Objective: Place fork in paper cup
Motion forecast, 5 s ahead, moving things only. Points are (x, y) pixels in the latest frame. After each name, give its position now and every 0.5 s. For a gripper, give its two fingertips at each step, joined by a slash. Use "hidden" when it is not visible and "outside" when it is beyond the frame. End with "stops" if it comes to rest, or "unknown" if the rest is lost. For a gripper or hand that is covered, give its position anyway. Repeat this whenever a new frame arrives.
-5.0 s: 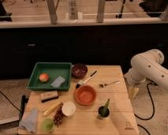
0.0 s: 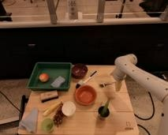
metal fork: (109, 84) (109, 84) (109, 84) (109, 84) (109, 84) (109, 84) (110, 85) (111, 87) stops
robot's right gripper: (118, 91)/(112, 77) (115, 91)/(109, 77) (114, 92)/(108, 78) (113, 93)/(107, 79) (113, 94)/(107, 80) (113, 93)/(108, 82) (112, 92)/(109, 84) (112, 88)/(112, 87) (114, 85)/(114, 84) (117, 89)/(113, 82) (117, 92)/(110, 78)

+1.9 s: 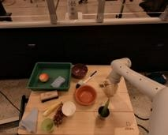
metal fork: (109, 84) (109, 84) (109, 85) (111, 87) stops
robot's right gripper: (114, 94)/(107, 80) (113, 94)/(108, 81) (113, 93)/(108, 83) (112, 88)/(111, 87) (114, 85)/(113, 84) (116, 88)/(114, 84) (117, 92)/(111, 78) (116, 93)/(109, 79) (115, 94)/(108, 81) (111, 91)/(108, 86) (110, 89)/(109, 88)

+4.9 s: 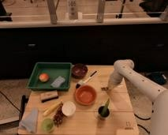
metal fork: (111, 88) (111, 88) (113, 85) (114, 82) (114, 81) (113, 81) (113, 80) (114, 80) (116, 80) (117, 81) (119, 81)
robot's right gripper: (110, 89)/(110, 88) (110, 89)/(110, 88) (112, 85)/(111, 84) (112, 82)/(112, 81) (112, 81)/(111, 80) (112, 82)/(112, 81) (112, 82)/(112, 81) (113, 82)/(112, 81) (114, 82)/(113, 81) (117, 82)/(115, 80) (120, 82)/(118, 79)

